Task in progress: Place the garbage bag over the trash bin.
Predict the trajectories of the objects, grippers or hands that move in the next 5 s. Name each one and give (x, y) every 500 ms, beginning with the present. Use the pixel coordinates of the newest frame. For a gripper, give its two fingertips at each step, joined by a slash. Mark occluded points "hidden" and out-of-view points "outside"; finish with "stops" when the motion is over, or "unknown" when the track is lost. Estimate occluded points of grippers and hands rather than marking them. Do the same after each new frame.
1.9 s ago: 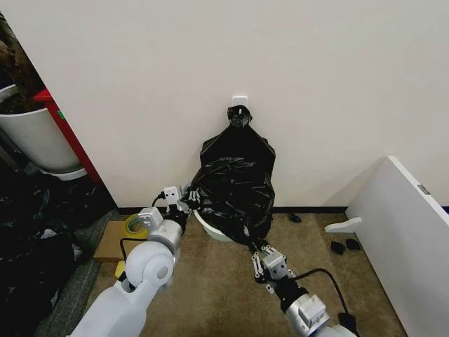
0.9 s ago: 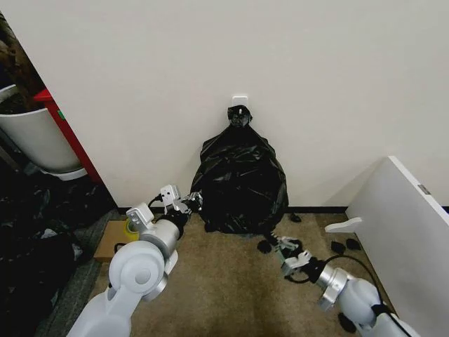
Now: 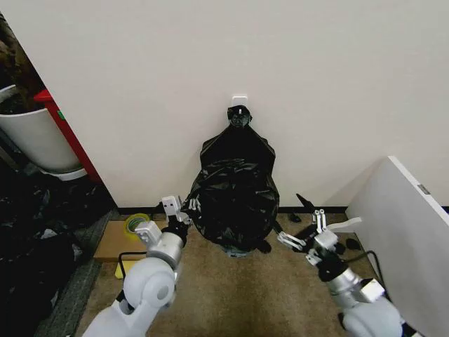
black garbage bag: (233, 206) (248, 214) (265, 223) (266, 229) (266, 232) (264, 233) (267, 235) (270, 237) (268, 237) (271, 236) (273, 235)
white trash bin: (235, 208) (248, 214) (262, 222) (263, 227) (264, 229) (262, 230) (265, 231) (267, 232) (266, 232) (268, 231) (270, 230)
robot's left gripper: (197, 190)/(198, 190) (218, 195)/(220, 195) (231, 202)/(232, 203) (233, 206)/(234, 207) (236, 210)/(237, 210) (232, 207)/(234, 208) (239, 208)/(240, 208) (239, 210)/(241, 210) (237, 210)/(238, 211) (238, 207)/(239, 208) (240, 208)/(241, 208)
robot's right gripper: (296, 197)/(272, 214) (269, 211)/(258, 212) (269, 203)/(269, 203) (277, 203)/(277, 203) (281, 200)/(281, 200) (273, 218)/(273, 218) (265, 223)/(264, 223) (269, 208)/(269, 208) (262, 219)/(262, 219) (256, 235)/(256, 235) (259, 226)/(259, 226)

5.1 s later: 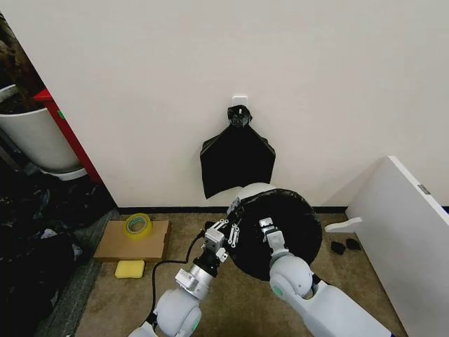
black garbage bag: (274, 234) (273, 233) (272, 231) (270, 230) (266, 229) (262, 228) (252, 223) (232, 213) (213, 203) (207, 199) (213, 196)
white trash bin: (271, 230) (270, 229) (270, 228) (268, 227) (264, 227) (260, 226) (251, 223) (236, 216) (220, 209) (214, 204) (220, 199)
robot's left gripper: (241, 208)/(242, 209) (241, 208)/(242, 209) (241, 208)/(242, 208) (233, 203)/(235, 204) (238, 207)/(240, 208) (235, 206)/(236, 207) (215, 201)/(216, 202) (191, 208)/(192, 208) (177, 207)/(178, 207) (173, 203)/(174, 202) (186, 195)/(186, 194)
robot's right gripper: (263, 222)/(263, 222) (257, 235)/(256, 235) (255, 239)/(255, 239) (251, 223)/(251, 223) (263, 210)/(263, 210) (265, 208)/(265, 208) (253, 215)/(240, 220) (280, 209)/(249, 215) (271, 219)/(242, 228) (266, 216)/(239, 229) (273, 191)/(245, 201)

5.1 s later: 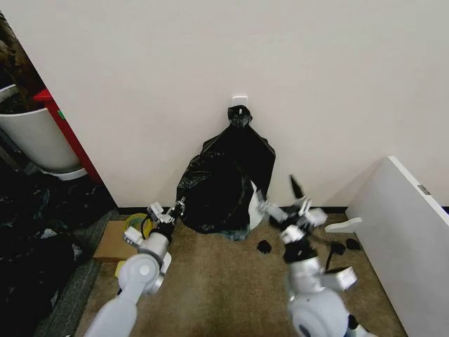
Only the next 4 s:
black garbage bag: (214, 195) (217, 239) (223, 228) (233, 237) (240, 261) (236, 260) (232, 260) stops
white trash bin: (222, 197) (234, 235) (230, 226) (232, 236) (238, 259) (235, 257) stops
robot's left gripper: (186, 194)/(186, 194) (195, 208)/(195, 208) (197, 203)/(197, 203) (204, 216)/(205, 216) (211, 237)/(212, 237) (201, 237)/(211, 236) (180, 223)/(205, 221) (152, 173)/(183, 173) (131, 168)/(161, 168)
robot's right gripper: (285, 179)/(257, 183) (299, 179)/(267, 180) (292, 179)/(261, 185) (296, 180)/(261, 188) (295, 182)/(261, 189) (294, 183)/(260, 190) (294, 185)/(260, 191) (336, 175)/(300, 176) (339, 174)/(305, 179)

